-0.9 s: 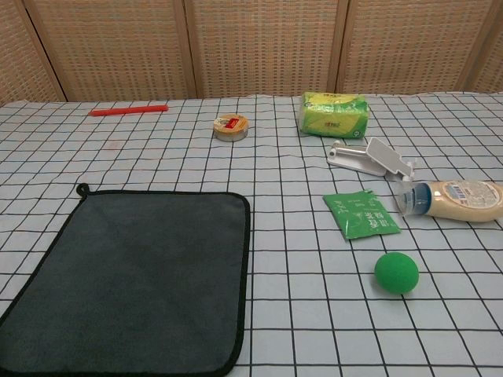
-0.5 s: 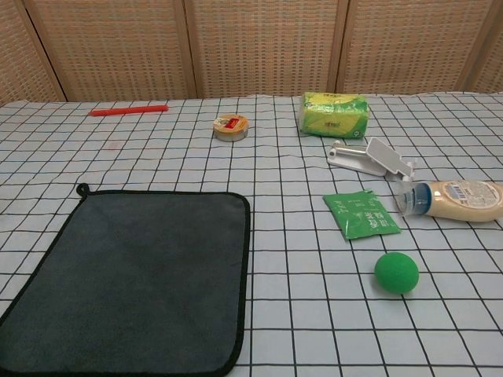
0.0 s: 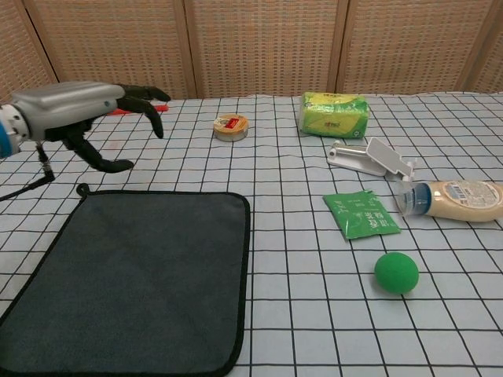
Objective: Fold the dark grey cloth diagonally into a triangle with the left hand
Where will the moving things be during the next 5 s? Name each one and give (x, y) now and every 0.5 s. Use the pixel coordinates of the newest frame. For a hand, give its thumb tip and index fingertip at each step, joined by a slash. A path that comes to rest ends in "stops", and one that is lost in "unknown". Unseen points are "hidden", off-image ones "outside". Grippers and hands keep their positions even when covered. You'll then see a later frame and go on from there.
dark grey and yellow cloth: (134, 286) (134, 286) (134, 286) (134, 286) (134, 285) (134, 285) (130, 287) (121, 295) (111, 302) (104, 306) (98, 309)
left robot hand: (132, 164)/(161, 137) (210, 183)/(229, 172) (226, 200)/(242, 190) (230, 207)/(243, 199) (231, 204)/(239, 196) (228, 199)/(236, 193) (193, 212)/(202, 206) (131, 252)/(141, 246) (86, 291)/(97, 286) (51, 314)/(65, 308) (21, 330)/(37, 322)

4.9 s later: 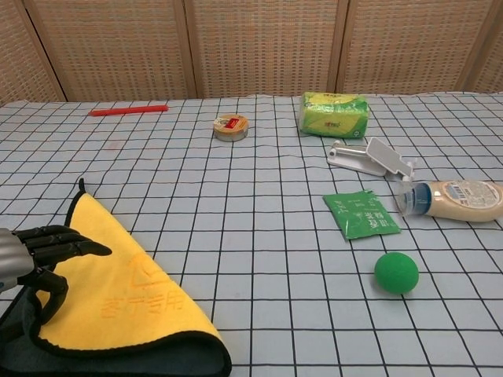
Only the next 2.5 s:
left robot hand: (24, 329)/(40, 321) (8, 333)/(24, 324) (1, 341)/(12, 332) (0, 339)/(23, 330) (0, 326)/(51, 284) outside

